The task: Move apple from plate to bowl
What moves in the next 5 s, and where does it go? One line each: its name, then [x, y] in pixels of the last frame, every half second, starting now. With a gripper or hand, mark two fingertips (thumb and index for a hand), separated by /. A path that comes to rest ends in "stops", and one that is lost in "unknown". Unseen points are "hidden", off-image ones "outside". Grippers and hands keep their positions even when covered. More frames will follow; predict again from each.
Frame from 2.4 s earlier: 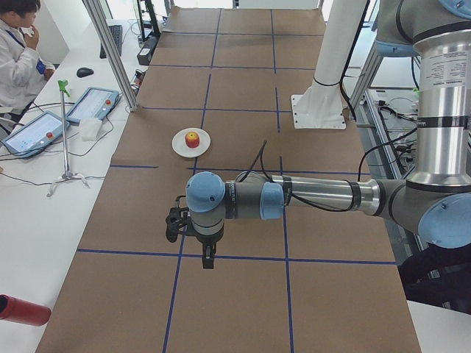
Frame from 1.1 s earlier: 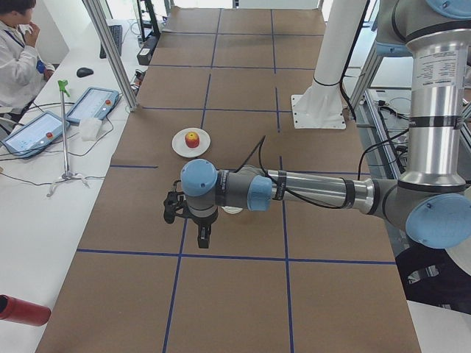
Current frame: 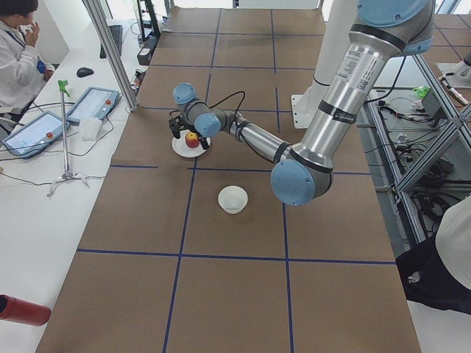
red-yellow apple: [192, 140] [192, 140] [192, 140] [192, 140] [192, 140] [192, 140] [192, 139] [190, 135] [190, 132] [207, 159] [224, 185]
robot's left gripper: [206, 148]/[201, 133] [202, 144]/[195, 131] [193, 142]/[187, 129] [194, 144]/[188, 131] [198, 146]/[191, 133] [196, 147]/[189, 134] [196, 148]/[190, 136] [194, 145]/[189, 135] [194, 140]/[189, 129] [212, 166]/[209, 153] [229, 196]/[226, 182]

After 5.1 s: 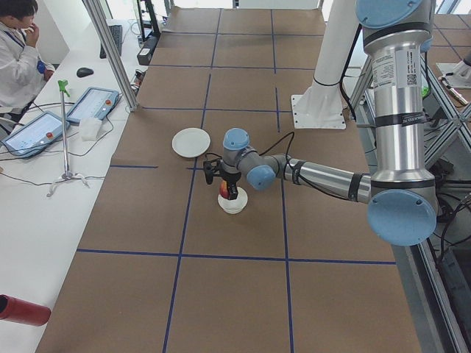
human hand on the left: [27, 30]/[31, 24] [27, 30]/[31, 24] [27, 31]/[31, 24] [27, 31]/[31, 24] [27, 31]/[31, 24] [29, 32]/[32, 24] [40, 35]/[47, 31] [43, 36]/[49, 34] [41, 36]/[47, 35] [38, 34]/[43, 35] [27, 30]/[30, 29]
robot's left gripper: [230, 198]/[227, 185] [229, 203]/[225, 190] [230, 204]/[227, 191] [232, 206]/[229, 193] [233, 206]/[229, 192] [233, 200]/[229, 185] [230, 189]/[225, 171] [220, 205]/[220, 185] [220, 241]/[222, 216] [211, 262]/[213, 233] [209, 268]/[211, 239]

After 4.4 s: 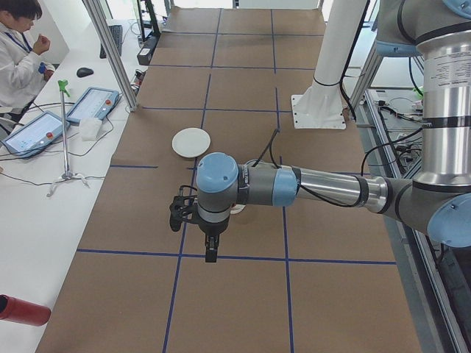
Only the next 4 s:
human hand on the left: [40, 35]/[46, 37] [29, 30]/[33, 30] [16, 33]/[21, 30] [7, 36]/[12, 33] [9, 57]/[14, 55] [22, 106]/[27, 110] [20, 116]/[20, 123] [19, 119]/[18, 126] [18, 119]/[18, 126]
robot's left gripper: [210, 257]/[213, 229] [208, 267]/[211, 238] [217, 267]/[218, 237] [219, 268]/[220, 238] [223, 268]/[225, 239] [228, 270]/[230, 241] [225, 270]/[228, 241] [221, 269]/[224, 239] [219, 275]/[222, 246]

